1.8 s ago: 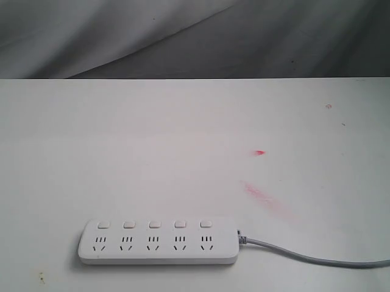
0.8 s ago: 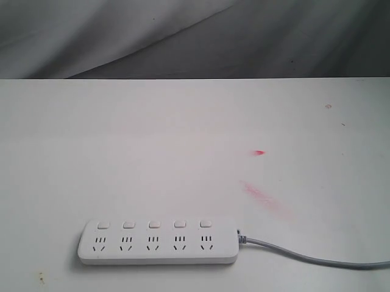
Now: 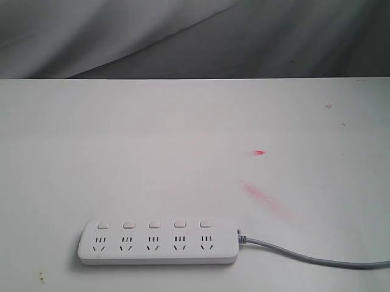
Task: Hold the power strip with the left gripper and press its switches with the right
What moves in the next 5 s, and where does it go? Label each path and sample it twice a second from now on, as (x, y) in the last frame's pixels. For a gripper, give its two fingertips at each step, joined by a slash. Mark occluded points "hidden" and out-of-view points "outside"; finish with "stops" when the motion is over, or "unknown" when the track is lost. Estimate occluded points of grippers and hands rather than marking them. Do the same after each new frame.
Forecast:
robot's left gripper: outside outside outside outside outside outside outside (16, 0)/(16, 0) (15, 71)/(15, 72) (8, 97)/(8, 98) (8, 176)/(7, 181)

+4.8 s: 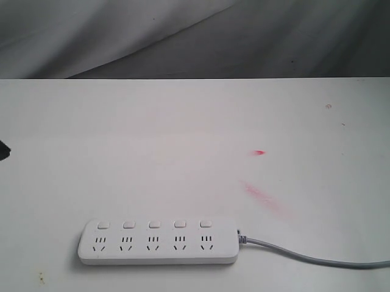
robot's left gripper: outside (22, 160)/(11, 195) (40, 207)/(21, 248) (60, 205)/(49, 243) (65, 215)/(50, 257) (90, 211)/(75, 254) (98, 221)/(82, 264) (101, 220)/(86, 262) (100, 218)/(86, 260) stops

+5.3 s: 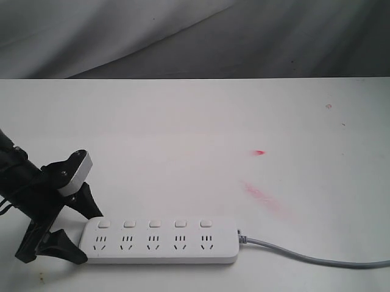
robot's right gripper: outside outside outside outside (278, 118)/(278, 118) (194, 158)/(194, 158) (166, 158)/(166, 158) (140, 154)/(140, 153) (123, 180)/(140, 155) (112, 202)/(128, 176) (89, 227)/(101, 197)

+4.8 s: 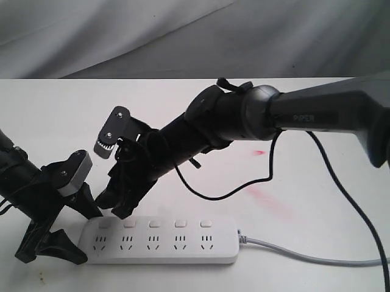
robot's right gripper: (96, 207)/(109, 179) (90, 219)/(104, 190) (94, 218)/(106, 189) (96, 221)/(108, 192) (96, 224)/(109, 196) (102, 211)/(114, 181) (121, 205)/(133, 177) (116, 221)/(128, 192) (116, 217)/(127, 188) (122, 227)/(134, 199) (135, 195)/(147, 168)

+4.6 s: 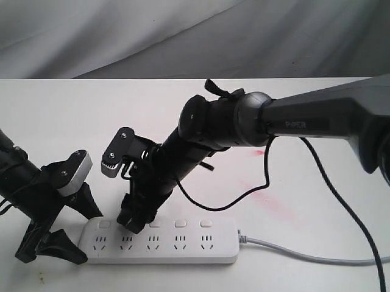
robot's right gripper: (121, 223)/(134, 196) (147, 199)/(159, 173) (152, 203)/(164, 177) (152, 207)/(163, 181) (148, 216)/(160, 191) (148, 219)/(160, 194) (149, 226)/(162, 201) (152, 228)/(164, 202) (158, 201)/(170, 175) (173, 221)/(185, 195) (172, 219)/(183, 194)

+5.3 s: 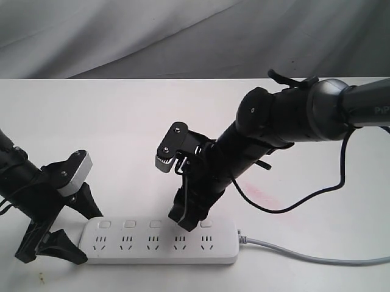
robot's right gripper: (172, 219)/(184, 193) (175, 212)/(187, 185) (204, 212)/(217, 188) (200, 215)/(213, 192) (198, 194)/(212, 170) (207, 210)/(220, 186) (206, 223)/(220, 200) (206, 148)/(225, 123) (269, 71)/(298, 47) outside outside

